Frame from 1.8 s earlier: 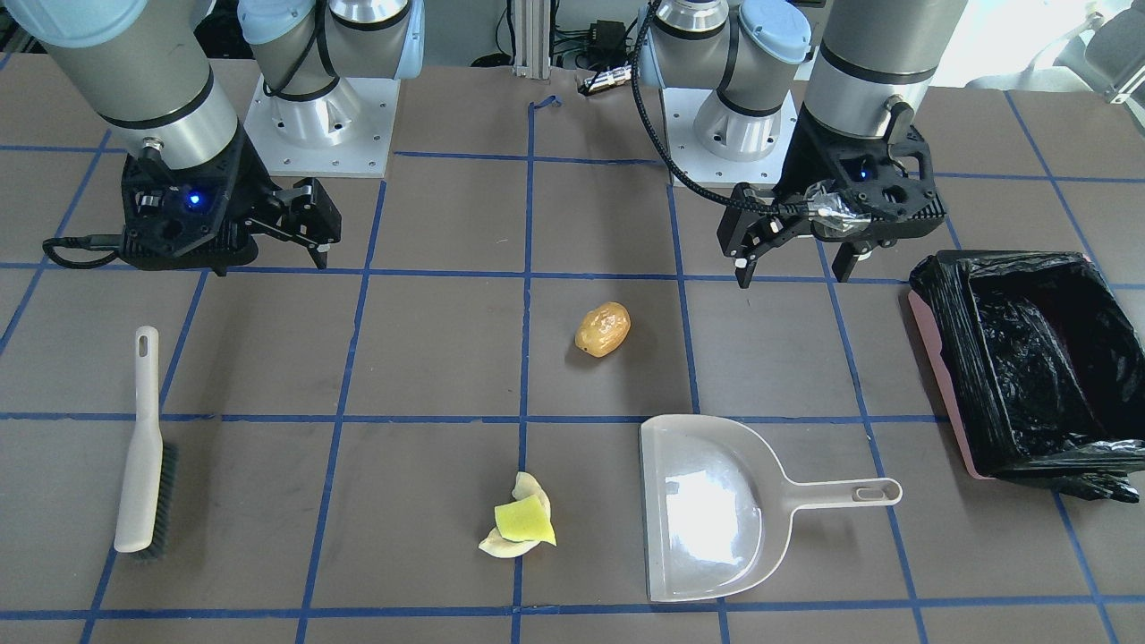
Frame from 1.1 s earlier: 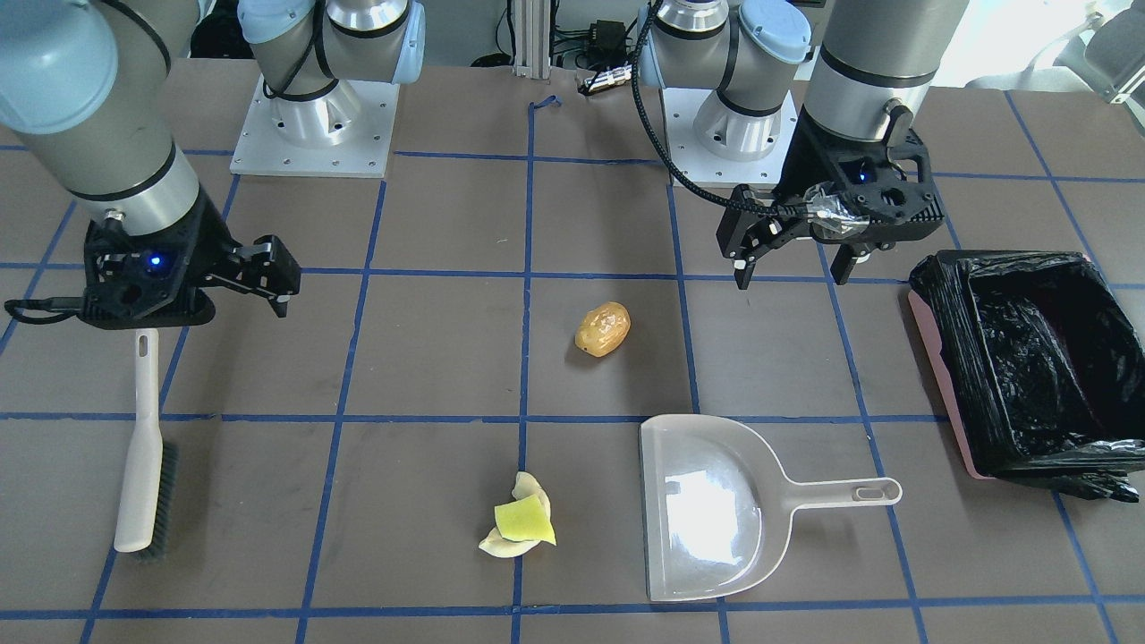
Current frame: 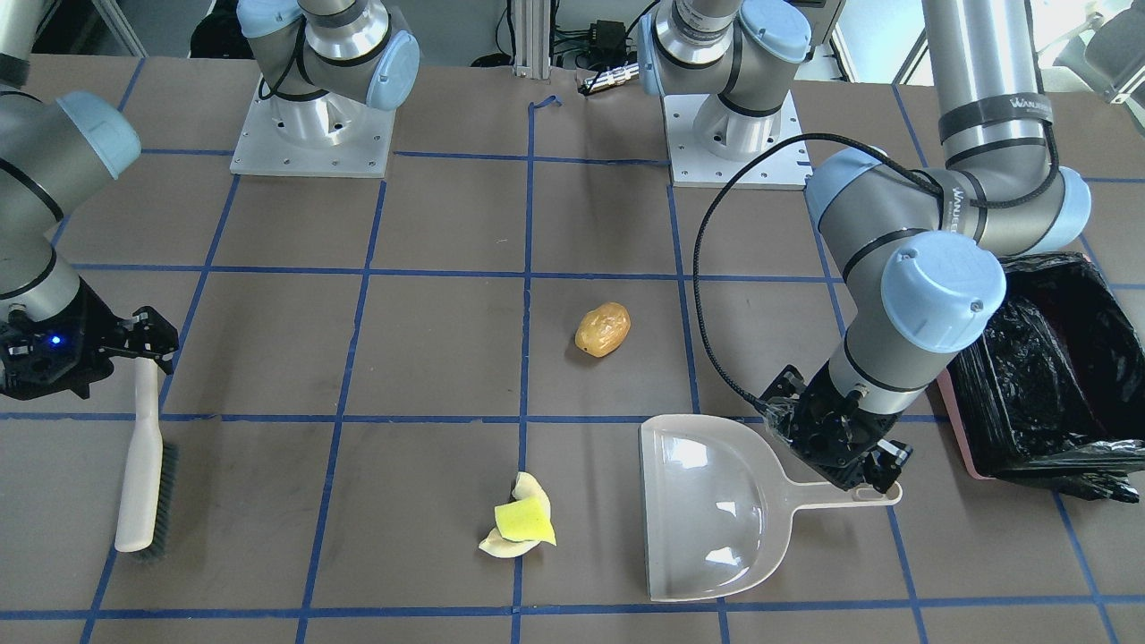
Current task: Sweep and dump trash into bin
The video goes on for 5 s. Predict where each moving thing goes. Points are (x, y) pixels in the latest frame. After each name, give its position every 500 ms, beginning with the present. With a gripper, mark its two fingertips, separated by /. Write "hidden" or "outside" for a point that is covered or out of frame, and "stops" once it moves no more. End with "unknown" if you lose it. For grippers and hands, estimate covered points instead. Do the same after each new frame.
white hand brush: (143, 454) (143, 454) (143, 454) (143, 454) (147, 456) (150, 457) (154, 458) (196, 453) (277, 459) (384, 473) (433, 490)
robot's left gripper: (841, 480)/(774, 432) (861, 516)/(824, 447) (855, 543)/(831, 474) (848, 543)/(825, 474) (837, 525)/(826, 491) stops
robot's right gripper: (167, 371)/(88, 393) (183, 362)/(113, 383) (181, 365)/(116, 384) (180, 365)/(121, 383) (174, 368)/(128, 382) (163, 372)/(141, 379) (154, 372)/(132, 378) (187, 355)/(164, 358) (316, 351)/(295, 351) (415, 373)/(395, 372) (461, 396)/(441, 394)

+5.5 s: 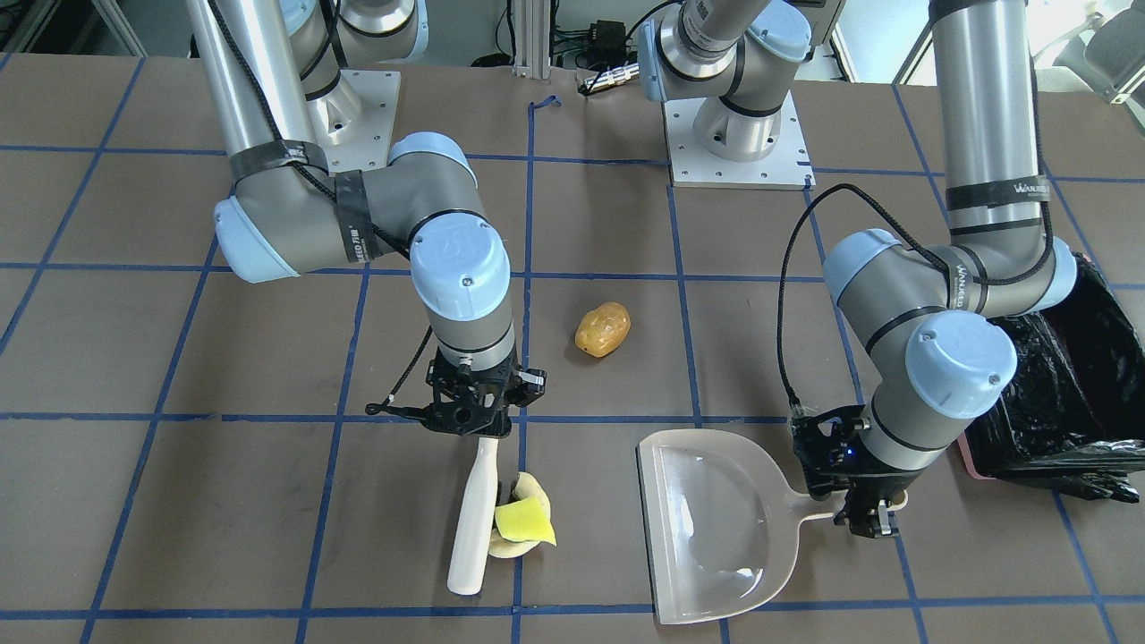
white hand brush: (478, 506) (528, 500) (577, 493) (622, 487) (657, 478) (640, 451) (552, 406) (550, 369) (553, 333) (556, 296) (590, 299)
beige dustpan: (732, 521) (732, 519) (732, 518) (732, 517) (732, 517) (733, 512) (735, 498) (726, 446) (717, 391) (707, 337) (708, 334)
orange-brown potato: (603, 329) hidden hidden hidden (603, 329) (603, 329) (603, 329) (603, 329) (603, 329) (603, 329) (630, 333)
yellow-green sponge: (524, 521) (583, 518) (641, 515) (692, 517) (729, 522) (734, 518) (737, 505) (727, 453) (716, 399) (706, 346) (718, 342)
pale curved fruit slice: (519, 519) (564, 515) (608, 512) (654, 507) (693, 503) (697, 498) (699, 482) (691, 433) (682, 383) (673, 333) (685, 332)
robot's left gripper: (838, 523)/(831, 498) (837, 522)/(829, 498) (836, 520)/(829, 495) (836, 518)/(829, 494) (837, 518)/(829, 494) (838, 518)/(830, 493) (842, 504)/(835, 479) (836, 406)/(832, 385) (807, 343)/(803, 324) stops
robot's right gripper: (500, 408)/(481, 406) (550, 410)/(531, 407) (609, 400)/(589, 397) (642, 399)/(623, 396) (687, 385)/(668, 382) (679, 371)/(659, 368) (591, 312)/(571, 308) (520, 234)/(502, 229) (549, 220)/(532, 216) (579, 223)/(563, 221) (605, 242)/(589, 240)

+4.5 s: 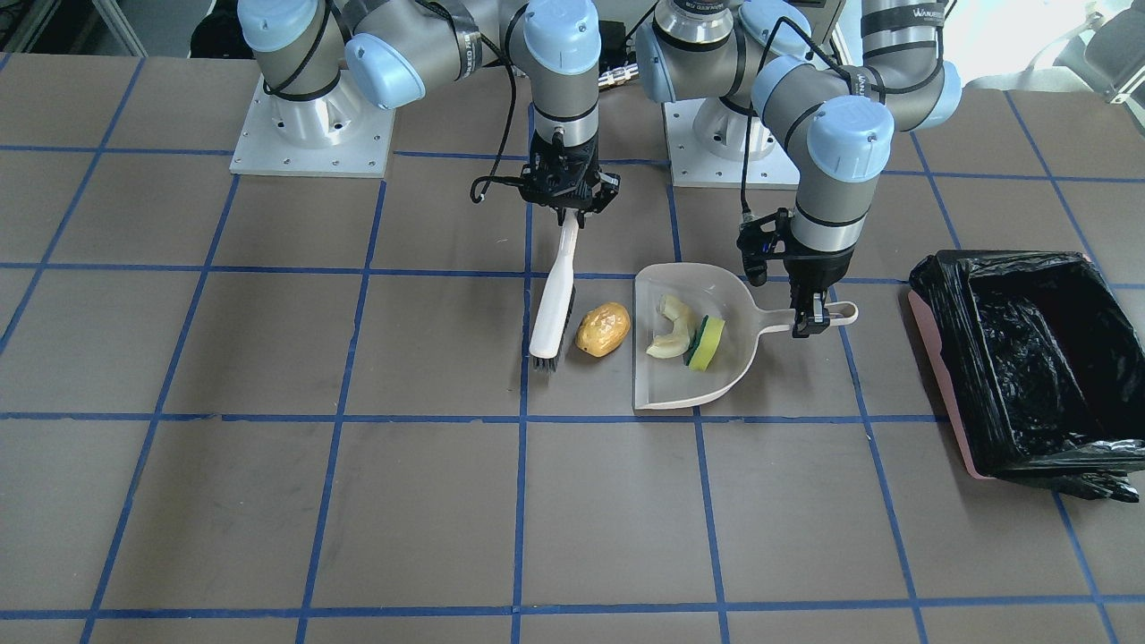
white hand brush: (556, 293) (593, 299) (629, 305) (634, 314) (610, 327) (587, 339) (453, 396) (286, 467) (149, 507) (119, 507) (123, 497)
beige dustpan: (707, 333) (708, 334) (710, 336) (713, 340) (717, 347) (722, 354) (805, 357) (912, 358) (1027, 341) (1079, 327) (1110, 314)
orange-brown potato: (603, 329) (632, 333) (661, 338) (676, 345) (679, 355) (683, 364) (778, 372) (901, 378) (1023, 364) (1046, 379) (1037, 404)
yellow-green sponge: (705, 342) (719, 342) (734, 342) (743, 345) (748, 353) (752, 360) (838, 355) (948, 347) (1062, 329) (1081, 337) (1067, 356)
pale curved fruit slice: (673, 329) (686, 332) (699, 335) (707, 340) (710, 348) (713, 356) (791, 351) (890, 343) (1003, 329) (1026, 342) (1019, 363)
robot's left gripper: (797, 338)/(794, 320) (800, 340)/(796, 322) (800, 340)/(797, 322) (803, 341)/(799, 323) (805, 342)/(801, 324) (809, 351)/(804, 333) (880, 360)/(868, 340) (1007, 340)/(987, 319) (1124, 318)/(1102, 300) outside outside
robot's right gripper: (580, 225)/(563, 222) (609, 243)/(592, 241) (651, 249)/(635, 247) (678, 243)/(662, 241) (655, 259)/(638, 256) (616, 263)/(599, 261) (508, 308)/(489, 306) (320, 372)/(300, 373) (162, 411)/(140, 413) (138, 419)/(116, 418) (154, 405)/(133, 404)

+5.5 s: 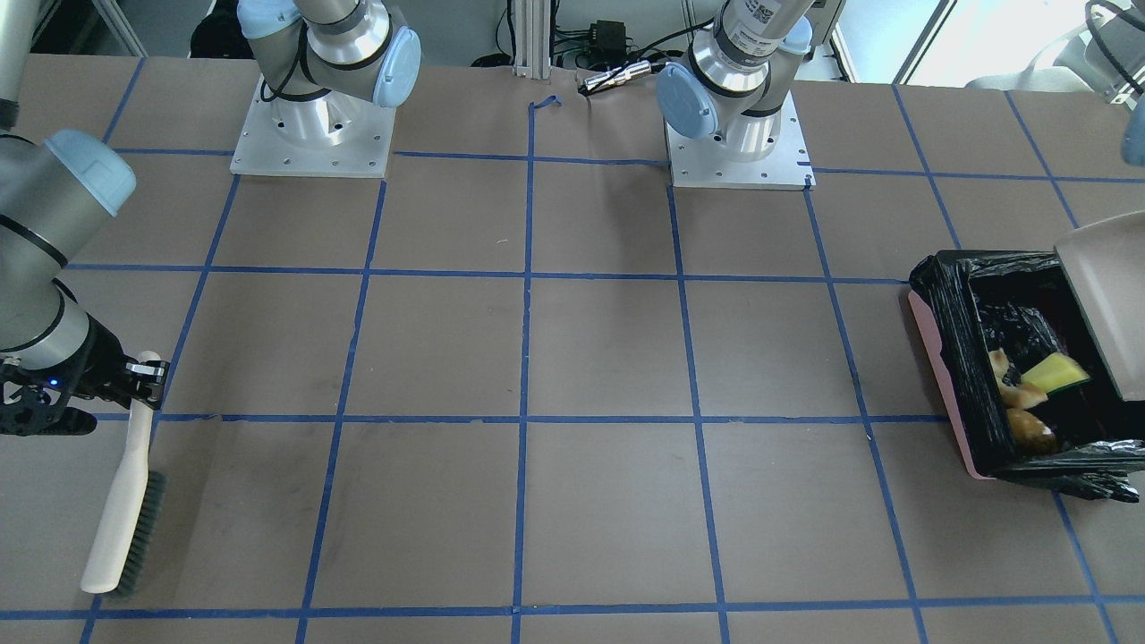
beige dustpan: (1141, 301) (1123, 373) (1104, 445) (1009, 492) (853, 513) (778, 519) (745, 521) (732, 521) stops
yellow-green sponge: (1054, 374) hidden hidden hidden hidden hidden hidden hidden hidden hidden (1014, 402)
robot's left gripper: outside outside outside outside (974, 519)/(960, 493) (878, 542)/(872, 516) (847, 545)/(842, 520) (837, 539)/(832, 514) (847, 553)/(830, 487) (832, 525)/(801, 461) (795, 372)/(732, 317)
robot's right gripper: (156, 403)/(135, 403) (167, 404)/(124, 404) (159, 408)/(104, 408) (119, 404)/(46, 404) (121, 366)/(33, 368) (207, 299)/(115, 300) (235, 283)/(138, 284) (253, 281)/(155, 282) (279, 276)/(181, 277) stops

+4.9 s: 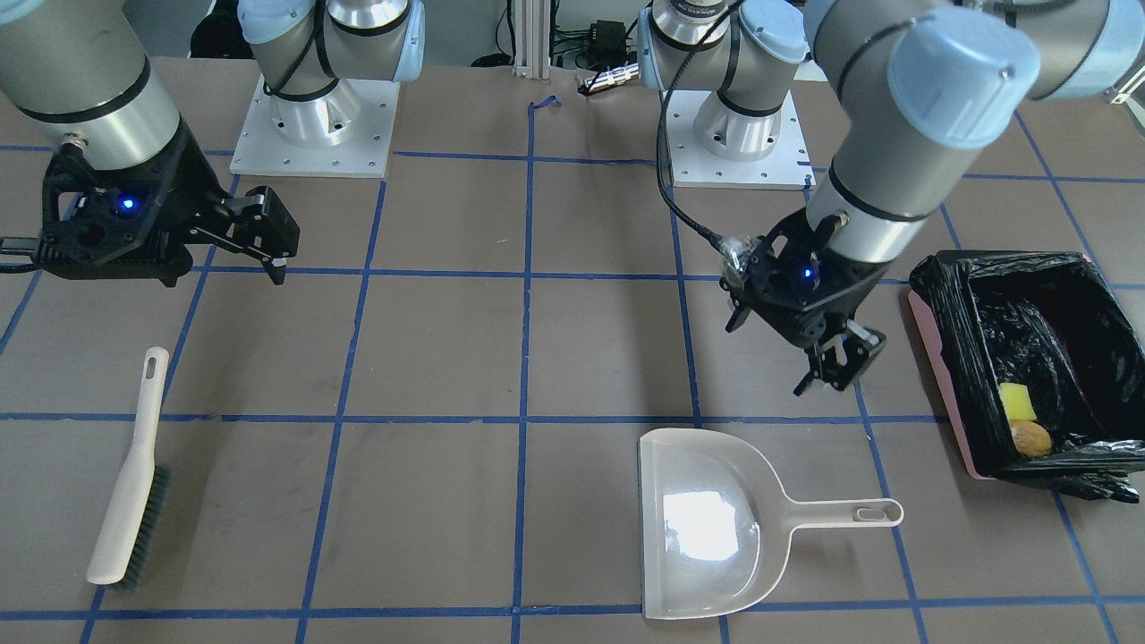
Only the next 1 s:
robot's left gripper: (794, 391)/(735, 335) (802, 257)/(723, 234) (812, 233)/(728, 228)
robot's right gripper: (279, 277)/(180, 279) (275, 278)/(176, 279) (271, 259)/(169, 259)

